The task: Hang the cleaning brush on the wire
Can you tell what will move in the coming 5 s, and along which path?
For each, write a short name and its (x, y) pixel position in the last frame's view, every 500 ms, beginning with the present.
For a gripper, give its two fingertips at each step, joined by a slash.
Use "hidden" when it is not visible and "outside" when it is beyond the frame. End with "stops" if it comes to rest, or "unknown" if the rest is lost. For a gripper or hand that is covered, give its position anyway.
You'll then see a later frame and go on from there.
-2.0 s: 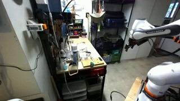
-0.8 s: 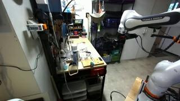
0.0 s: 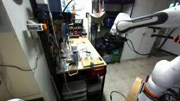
green and white cleaning brush: (92, 61) (92, 61) (92, 61) (92, 61) (92, 61) (92, 61) (92, 59) (93, 57) (95, 55) (94, 52) (88, 49)
gripper: (110, 49)/(104, 49) (107, 53)/(100, 55) (102, 55)/(95, 57) (98, 57)/(92, 58) (95, 59)/(89, 60) (93, 60)/(91, 60) (92, 59)/(91, 60) (93, 54)/(92, 55) (96, 52)/(95, 52) (95, 51)/(94, 52) (87, 47)/(86, 47)

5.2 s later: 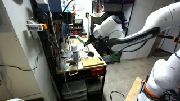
green and white cleaning brush: (86, 47) (85, 45) (83, 40) (83, 37) (82, 35) (80, 35) (78, 35) (76, 36) (75, 35) (75, 35) (77, 34)
gripper: (85, 45)/(84, 46) (84, 44)/(83, 44) (82, 39)/(81, 40) (83, 36)/(82, 37) (82, 34)/(81, 35) (81, 35)/(80, 35) (78, 35)/(77, 36) (77, 36)/(76, 36) (76, 35)/(75, 35) (75, 35)/(74, 35) (77, 34)/(76, 34)

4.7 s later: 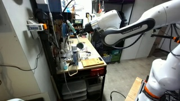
green and white cleaning brush: (75, 35) (77, 34) (78, 35) (79, 35) (79, 36) (78, 37) (78, 38) (79, 37) (79, 38) (75, 39) (72, 39)
gripper: (76, 34)/(74, 35) (77, 34)/(76, 34) (78, 35)/(77, 35) (79, 35)/(78, 35) (79, 36)/(78, 36) (77, 37)/(76, 37) (78, 38)/(77, 38) (79, 37)/(78, 37) (80, 38)/(79, 38) (82, 38)/(79, 39) (89, 40)/(84, 43)

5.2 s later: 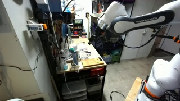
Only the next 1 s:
gripper: (94, 41)/(89, 44) (105, 37)/(100, 41) (112, 32)/(107, 35)

